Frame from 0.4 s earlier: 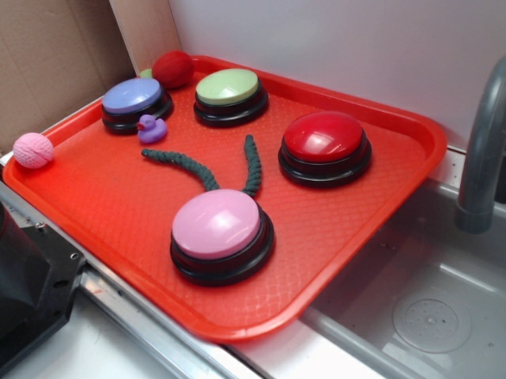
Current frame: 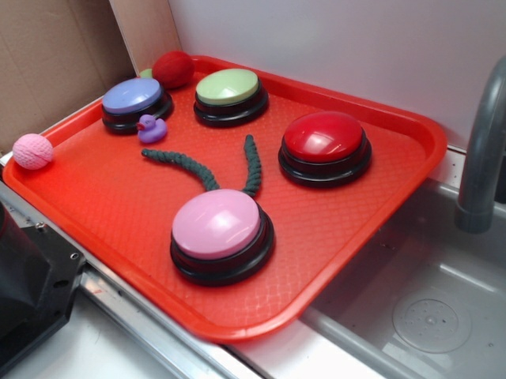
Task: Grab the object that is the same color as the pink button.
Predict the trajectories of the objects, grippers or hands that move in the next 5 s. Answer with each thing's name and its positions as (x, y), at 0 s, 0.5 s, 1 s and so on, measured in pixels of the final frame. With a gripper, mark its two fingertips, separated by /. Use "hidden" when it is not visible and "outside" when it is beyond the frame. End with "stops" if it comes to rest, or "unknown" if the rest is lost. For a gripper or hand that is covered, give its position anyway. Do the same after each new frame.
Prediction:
robot's right gripper: outside (38, 26)/(78, 42) (7, 64)/(48, 75) outside/(7, 99) (27, 135)/(67, 139) (35, 144)/(75, 154) (4, 101)/(46, 118) (3, 137)/(44, 152) (15, 152)/(44, 162) (9, 118)/(49, 135) (10, 94)/(50, 112)

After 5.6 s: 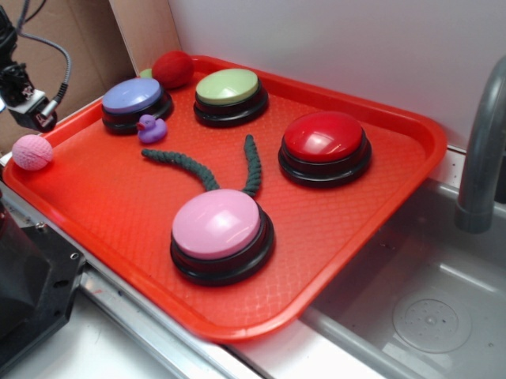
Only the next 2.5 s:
pink knitted ball: (32, 152) (34, 152) (36, 152) (36, 149) (34, 131) (51, 66)
robot's right gripper: (6, 107)/(46, 122) (5, 129)/(45, 144) (20, 142)/(54, 156) (30, 149)/(53, 159) (32, 121)/(54, 129) (68, 65)/(91, 72)

